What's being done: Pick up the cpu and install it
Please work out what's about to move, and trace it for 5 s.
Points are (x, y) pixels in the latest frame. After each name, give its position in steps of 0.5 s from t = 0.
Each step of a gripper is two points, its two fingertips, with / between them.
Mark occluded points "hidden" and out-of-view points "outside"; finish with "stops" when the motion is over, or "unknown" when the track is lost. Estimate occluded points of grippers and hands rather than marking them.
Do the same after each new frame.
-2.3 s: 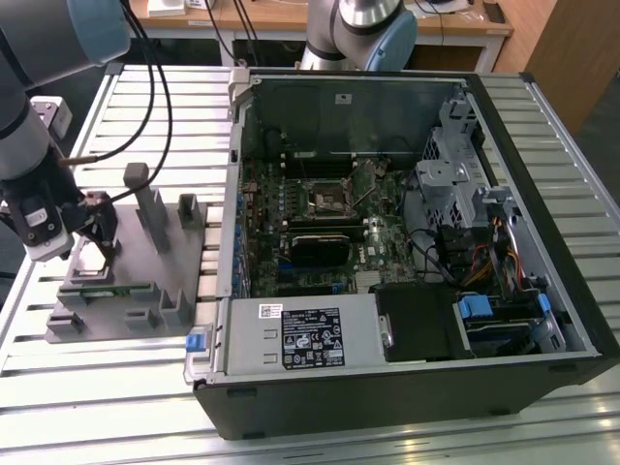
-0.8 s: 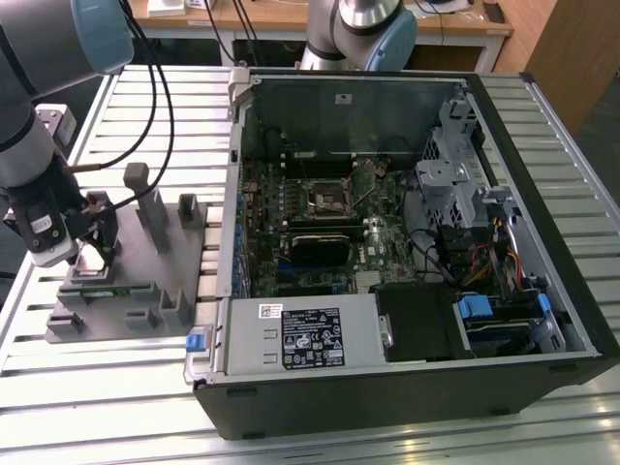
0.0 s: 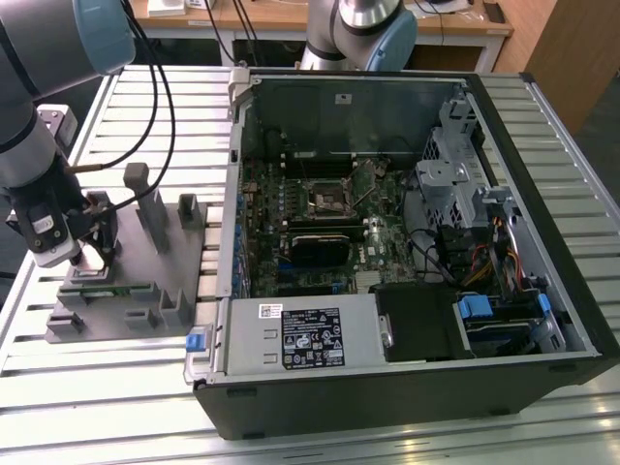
square silver CPU: (92, 259) (92, 259) (92, 259) (92, 259) (92, 259) (92, 259) (91, 259) (91, 258) (88, 255) (86, 252) (84, 249)
robot gripper: (75, 264)/(110, 264) (75, 264)/(110, 264) (76, 264)/(110, 264) (75, 264)/(111, 264) (74, 264)/(111, 263) (73, 264)/(110, 262) (74, 263)/(109, 262) (74, 262)/(108, 261) (72, 259)/(106, 258) (70, 255)/(104, 254) (68, 252)/(102, 251)

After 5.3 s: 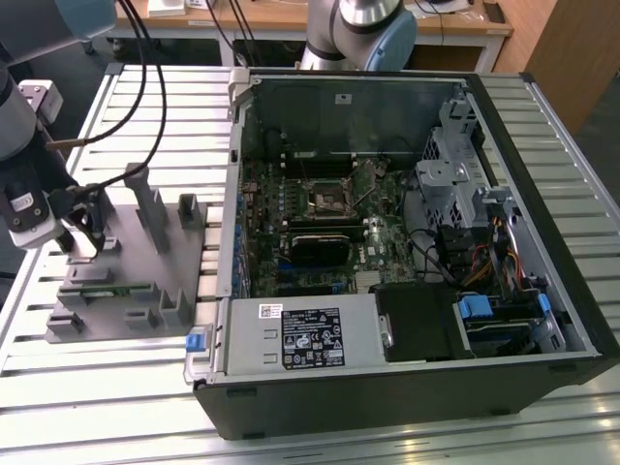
square silver CPU: (82, 247) (80, 243) (77, 240) (74, 236) (72, 232) (70, 227) (67, 223) (65, 219) (63, 214) (61, 208) (58, 204)
robot gripper: (67, 250)/(101, 249) (64, 246)/(98, 245) (61, 242)/(96, 241) (59, 238)/(93, 237) (55, 234)/(91, 233) (53, 230)/(89, 229) (51, 226)/(87, 225) (49, 223)/(85, 222) (47, 218)/(84, 217) (44, 212)/(81, 211) (42, 208)/(79, 207)

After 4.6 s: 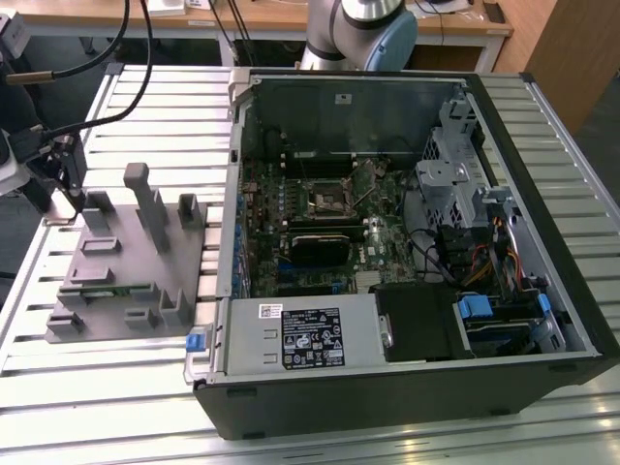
square silver CPU: (60, 207) (58, 204) (54, 199) (50, 191) (46, 184) (41, 177) (37, 170) (30, 156) (23, 143) (16, 129) (9, 118)
robot gripper: (44, 211)/(80, 210) (42, 208)/(79, 207) (39, 202)/(76, 201) (34, 195)/(72, 194) (29, 187)/(67, 186) (24, 180)/(63, 179) (19, 172)/(59, 171) (12, 160)/(53, 159) (5, 146)/(47, 145) (0, 132)/(39, 131) (0, 121)/(33, 120)

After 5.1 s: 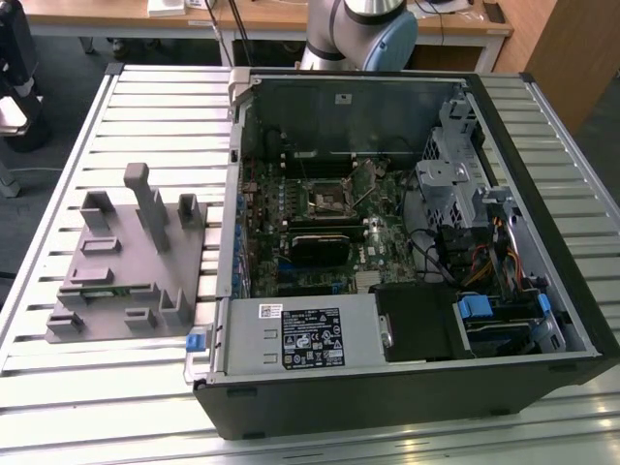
square silver CPU: (8, 115) (14, 115) (26, 115) (38, 115) (49, 115) (57, 115) (64, 115) (72, 114) (79, 114) (86, 114) (93, 114)
robot gripper: (0, 119)/(32, 118) (1, 119)/(38, 118) (7, 119)/(49, 118) (17, 119)/(61, 118) (29, 119)/(72, 118) (37, 119)/(80, 118) (45, 119)/(88, 119) (52, 119)/(95, 119) (60, 119)/(103, 119) (67, 119)/(109, 119) (74, 119)/(116, 119)

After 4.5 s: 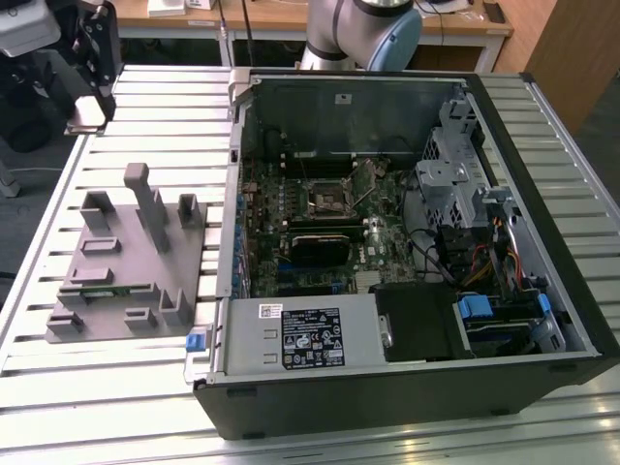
square silver CPU: (86, 114) (93, 114) (100, 114) (106, 114) (112, 114) (119, 114) (127, 114) (136, 114) (145, 114) (154, 114) (162, 114)
robot gripper: (67, 119)/(109, 119) (74, 119)/(116, 119) (80, 119)/(123, 119) (86, 119)/(129, 119) (93, 119)/(136, 119) (100, 119)/(143, 119) (108, 119)/(150, 119) (117, 119)/(159, 119) (125, 119)/(167, 119) (134, 119)/(176, 119) (144, 119)/(185, 119)

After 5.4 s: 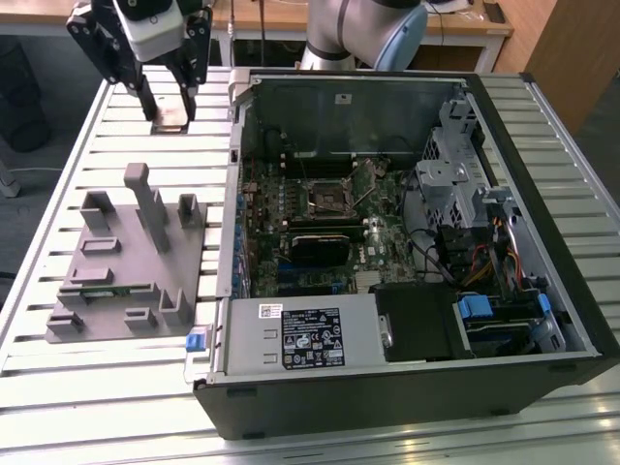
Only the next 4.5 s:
square silver CPU: (170, 114) (178, 114) (187, 114) (194, 114) (202, 111) (209, 109) (216, 106) (221, 104) (227, 102) (236, 101)
robot gripper: (151, 119)/(192, 119) (159, 119)/(200, 119) (167, 119)/(208, 119) (176, 118)/(216, 118) (183, 116)/(223, 116) (190, 114)/(230, 114) (197, 111)/(236, 111) (202, 109)/(241, 109) (208, 107)/(247, 107) (218, 106)/(256, 106)

